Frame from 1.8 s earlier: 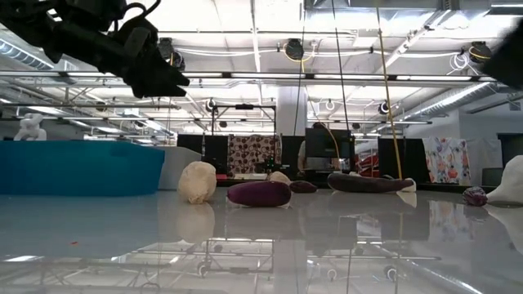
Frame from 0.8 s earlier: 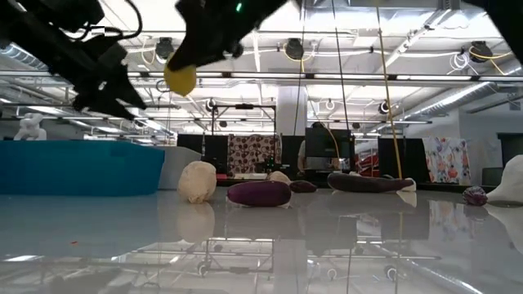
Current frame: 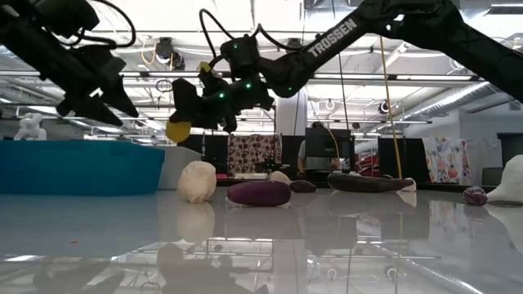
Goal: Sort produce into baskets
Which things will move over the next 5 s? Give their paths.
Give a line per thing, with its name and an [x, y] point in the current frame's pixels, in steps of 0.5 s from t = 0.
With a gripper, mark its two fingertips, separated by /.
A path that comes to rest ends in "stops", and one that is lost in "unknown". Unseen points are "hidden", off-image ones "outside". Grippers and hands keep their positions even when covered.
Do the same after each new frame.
round beige vegetable: [197, 182] [197, 182] [197, 182] [197, 182] [197, 182] [197, 182] [197, 182] [182, 166] [157, 139] [132, 112] hidden
robot's left gripper: [123, 125]/[138, 117] [132, 114]/[147, 107] [164, 84]/[160, 66] [183, 44]/[163, 11] [207, 86]/[200, 55] [201, 149]/[188, 139] [212, 172]/[198, 172] [208, 185]/[193, 188] [214, 157]/[206, 153] [149, 110]/[144, 107] [115, 114]/[110, 115]
robot's right gripper: [171, 118]/[182, 123] [177, 116]/[193, 121] [273, 96]/[275, 104] [316, 78]/[314, 85] [341, 75]/[333, 82] [401, 80]/[372, 90] [401, 80]/[371, 88] [399, 74]/[369, 85] [397, 74]/[368, 85] [393, 68]/[365, 81] [394, 70]/[364, 80]

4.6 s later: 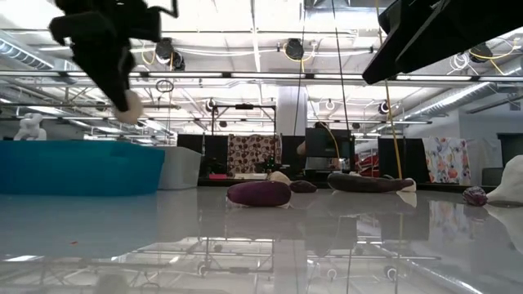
large white garlic bulb: [512, 182] [512, 182] [512, 182] [512, 182] [512, 182] [512, 182] [511, 180] [483, 151] [342, 68] [193, 53] [123, 82]
robot's left gripper: [130, 112]/[124, 111] [116, 114]/[110, 115] [117, 116]/[114, 116] [221, 60]/[221, 42] [239, 79]/[239, 65] [236, 84]/[239, 77] [198, 58]/[211, 55] [179, 72]/[197, 65] [173, 72]/[191, 74] [158, 65]/[174, 60] [155, 66]/[170, 58]
robot's right gripper: [393, 68]/[365, 80] [391, 71]/[363, 80] [418, 111]/[399, 110] [521, 127]/[514, 120] outside/[521, 151] outside/[512, 172] outside outside [331, 51]/[330, 70] [178, 56]/[189, 71] [100, 89]/[121, 100]

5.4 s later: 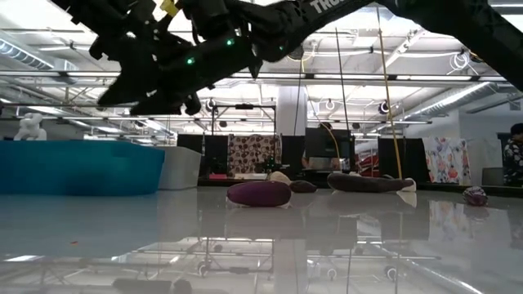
tapered beige vegetable: [281, 180] [281, 180] [281, 180] [281, 180] [281, 180] [281, 180] [280, 180] [280, 177] [233, 118] [167, 88] [104, 118]
robot's left gripper: [154, 67]/[170, 59] [165, 70]/[176, 63] [228, 56]/[238, 49] [274, 121]/[287, 117] [281, 168]/[294, 167] [274, 177]/[286, 178] [273, 178]/[282, 179] [276, 173]/[283, 174] [258, 106]/[261, 101] [160, 84]/[165, 80] [99, 116]/[104, 114]
robot's right gripper: [102, 100]/[130, 111] [219, 99]/[223, 103] [309, 65]/[314, 89] [325, 71]/[330, 92] [346, 77]/[343, 97] [352, 76]/[346, 95] [351, 76]/[346, 95] [352, 76]/[346, 94] [340, 78]/[339, 95] [341, 88]/[340, 101] [342, 90]/[339, 100]

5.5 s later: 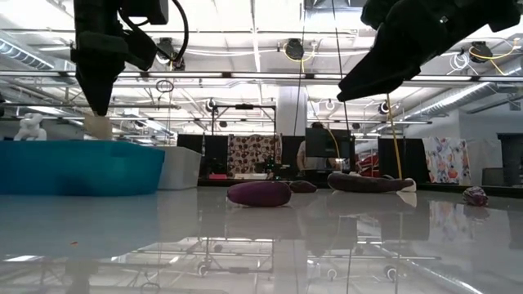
long white root vegetable: [351, 180] [351, 180] [351, 180] [351, 180] [351, 180] [349, 183] [331, 159] [263, 138] [184, 120] [105, 101] hidden
robot's left gripper: [100, 118]/[103, 116] [180, 105]/[186, 100] [229, 57]/[235, 44] [223, 73]/[224, 61] [212, 73]/[211, 61] [211, 77]/[209, 67] [210, 78]/[209, 69] [202, 89]/[207, 85] [192, 99]/[200, 100] [189, 105]/[196, 106] [189, 105]/[196, 106]
robot's right gripper: [338, 89]/[337, 100] [325, 82]/[333, 93] [349, 106]/[366, 108] [355, 139]/[378, 142] [338, 175]/[362, 179] [342, 187]/[364, 188] [333, 168]/[341, 169] [262, 112]/[269, 117] [173, 91]/[180, 100] [107, 100]/[117, 106] [111, 91]/[129, 103]

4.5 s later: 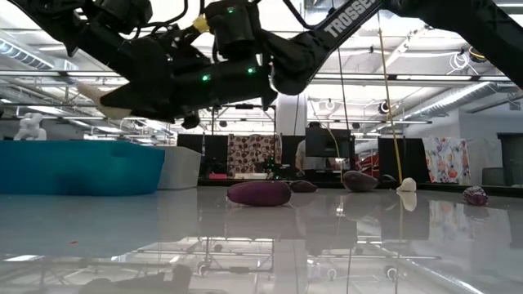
robot's right gripper: [107, 100]/[117, 106] [111, 91]/[129, 103] [233, 69]/[238, 78] [362, 121]/[372, 114] [397, 170]/[409, 164] [405, 183]/[418, 180] [414, 184]/[423, 182] [415, 183]/[422, 181] [408, 184]/[420, 179] [409, 190]/[418, 185] [410, 190]/[416, 187]

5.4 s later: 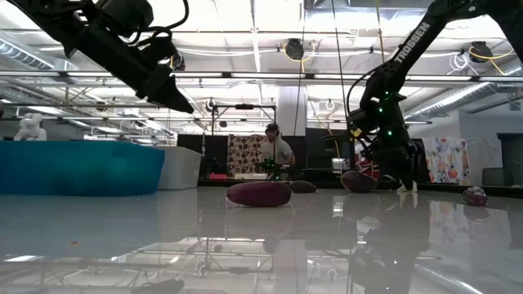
small white garlic: [407, 185] [397, 166] [333, 139] [253, 121] [177, 107] [130, 124] hidden hidden hidden hidden hidden
robot's left gripper: [187, 110]/[193, 111] [187, 110]/[193, 111] [188, 108]/[194, 109] [190, 85]/[197, 82] [162, 65]/[172, 61] [163, 67]/[172, 63] [166, 66]/[174, 61] [173, 60]/[177, 52] [177, 50]/[176, 41] [198, 49]/[193, 36] [208, 52]/[204, 37]
robot's right gripper: [413, 190]/[416, 188] [408, 170]/[413, 169] [342, 149]/[347, 151] [235, 99]/[239, 104] [175, 85]/[181, 91] [119, 97]/[131, 103] [117, 72]/[132, 89] [255, 73]/[262, 94] [457, 85]/[453, 98] outside outside

